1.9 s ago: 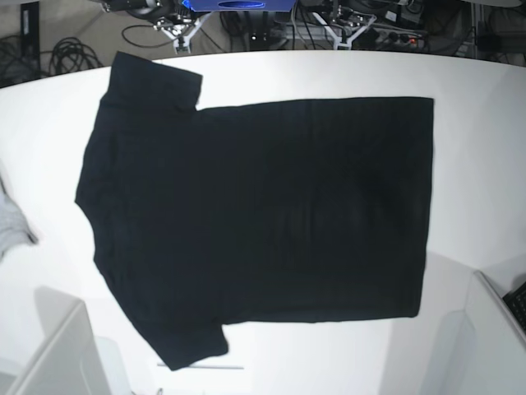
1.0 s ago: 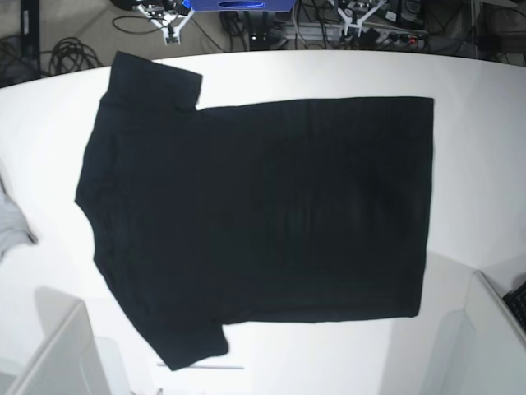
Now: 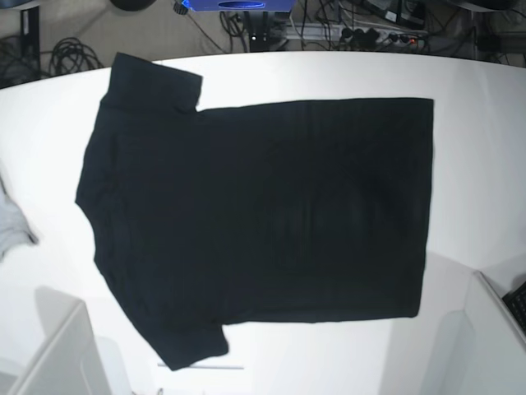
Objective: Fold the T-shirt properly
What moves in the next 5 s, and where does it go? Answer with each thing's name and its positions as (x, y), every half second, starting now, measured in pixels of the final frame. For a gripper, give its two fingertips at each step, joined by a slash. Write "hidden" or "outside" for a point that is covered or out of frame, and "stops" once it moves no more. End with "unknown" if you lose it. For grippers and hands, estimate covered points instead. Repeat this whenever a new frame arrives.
robot's left gripper: outside outside (415, 56)/(414, 56) (418, 84)/(406, 83) (457, 99)/(433, 102) (448, 91)/(426, 93) (441, 94)/(421, 99) (433, 112)/(415, 118) (421, 110)/(420, 111) (425, 99)/(424, 99) (430, 118)/(429, 118)
robot's right gripper: outside outside (73, 75)/(73, 75) (93, 125)/(79, 114) (98, 118)/(87, 106) (123, 104)/(112, 94) (122, 97)/(122, 97) (123, 97)/(122, 97) (121, 98)/(121, 98) (122, 90)/(121, 90) (115, 113)/(114, 113)

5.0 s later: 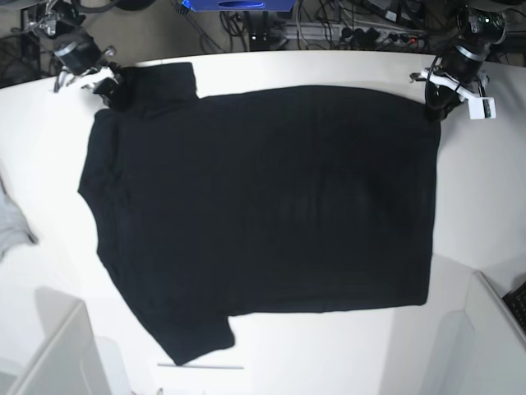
black T-shirt: (255, 203) (255, 212) (257, 229) (259, 238) stops
robot's left gripper: (430, 121)/(429, 121) (437, 141)/(436, 141) (439, 163)/(438, 164) (442, 184)/(442, 185) (443, 198)/(442, 198) (434, 213)/(434, 214) (454, 229)/(435, 244) (482, 172)/(463, 190) (459, 147)/(443, 165) (451, 167)/(438, 186) (443, 171)/(439, 177)
robot's right gripper: (117, 113)/(116, 113) (109, 152)/(108, 151) (108, 196)/(108, 196) (127, 218)/(126, 217) (140, 223)/(140, 223) (138, 225)/(137, 224) (100, 246)/(87, 232) (75, 185)/(67, 167) (94, 171)/(88, 152) (95, 183)/(89, 164) (92, 181)/(87, 164)

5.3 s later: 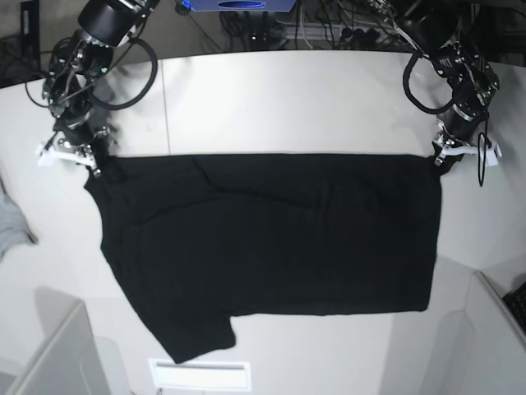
black T-shirt: (259, 239) (256, 224) (259, 199) (260, 180) (260, 170) (259, 160) (266, 156) (272, 153) (276, 151) stops
robot's left gripper: (438, 171)/(437, 172) (438, 154)/(437, 155) (442, 128)/(441, 129) (445, 104)/(444, 105) (445, 91)/(444, 92) (445, 87)/(444, 88) (484, 77)/(466, 90) (520, 159)/(495, 171) (493, 228)/(462, 233) (489, 232)/(460, 239) (506, 218)/(477, 224)
robot's right gripper: (92, 169)/(92, 168) (85, 154)/(85, 152) (82, 135)/(81, 133) (80, 110)/(80, 109) (79, 94)/(79, 93) (81, 87)/(80, 86) (78, 102)/(67, 82) (64, 174)/(50, 156) (101, 246)/(83, 231) (125, 279)/(107, 264) (146, 266)/(126, 255)

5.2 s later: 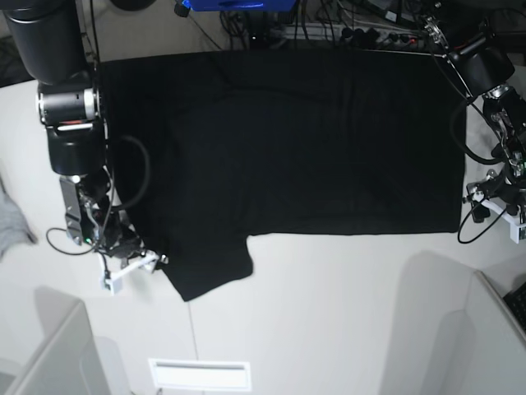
black T-shirt: (276, 151) (276, 151) (276, 151) (276, 151) (276, 151) (275, 149) (275, 148) (275, 147) (275, 142) (275, 136) (277, 128)
robot's left gripper: (504, 215)/(475, 221) (499, 212)/(471, 219) (475, 226)/(448, 234) (468, 224)/(443, 235) (456, 225)/(455, 225) (456, 230)/(455, 230) (460, 226)/(459, 226) (451, 223)/(450, 223) (474, 215)/(473, 215) (472, 203)/(471, 203) (475, 192)/(474, 192)
robot's right gripper: (159, 267)/(138, 257) (158, 260)/(153, 258) (157, 258)/(156, 258) (156, 258)/(156, 258) (154, 255)/(153, 255) (145, 257)/(144, 257) (136, 248)/(135, 248) (134, 243)/(134, 242) (131, 230)/(131, 230) (128, 224)/(128, 223) (121, 204)/(121, 204)

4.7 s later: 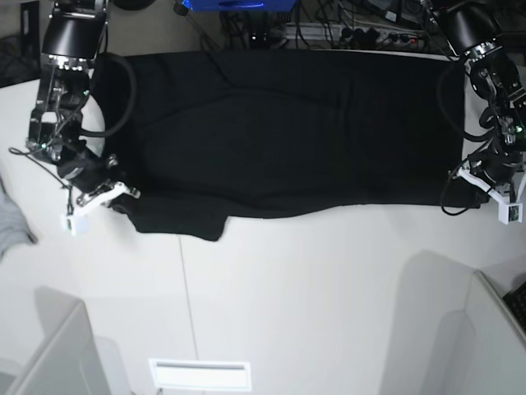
black T-shirt: (275, 134) (278, 123) (278, 118) (278, 113) (278, 109) (278, 109) (278, 108) (277, 107) (274, 110) (272, 112) (264, 154)
robot's left gripper: (475, 202)/(474, 202) (474, 186)/(473, 186) (471, 172)/(470, 172) (472, 164)/(471, 164) (471, 151)/(470, 151) (469, 134)/(468, 134) (467, 123)/(465, 123) (479, 123)/(457, 119) (479, 131)/(477, 131) (441, 120)/(441, 120) (422, 169)/(422, 169)
robot's right gripper: (128, 217)/(127, 217) (119, 202)/(118, 202) (109, 181)/(109, 181) (107, 163)/(106, 163) (110, 142)/(109, 142) (111, 133)/(110, 133) (111, 122)/(110, 121) (113, 123)/(101, 114) (115, 147)/(114, 147) (120, 129)/(120, 129) (107, 166)/(107, 166)

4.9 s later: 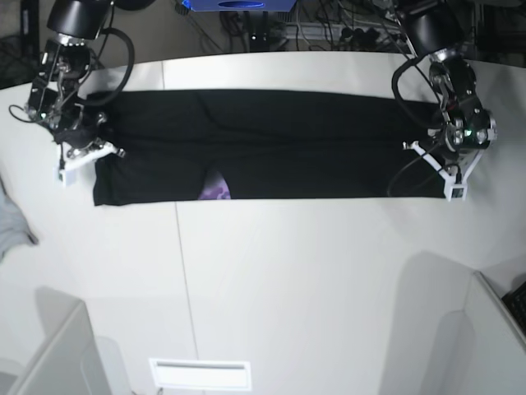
black T-shirt: (267, 146) (255, 175) (253, 175) (253, 175) (253, 175) (270, 173) (271, 174) (247, 174) (240, 174) (233, 174) (227, 174)
robot's left gripper: (426, 154)/(426, 154) (410, 192)/(410, 192) (461, 218)/(461, 218) (465, 178)/(427, 190) (429, 176)/(411, 183) (437, 176)/(435, 177) (425, 193)/(422, 193) (371, 192)/(368, 192) (316, 187)/(313, 187) (271, 185)/(268, 184) (263, 182)/(260, 181)
robot's right gripper: (109, 158)/(109, 158) (95, 188)/(95, 188) (90, 213)/(90, 213) (101, 186)/(101, 186) (101, 181)/(101, 181) (113, 179)/(113, 179) (100, 177)/(100, 177) stops

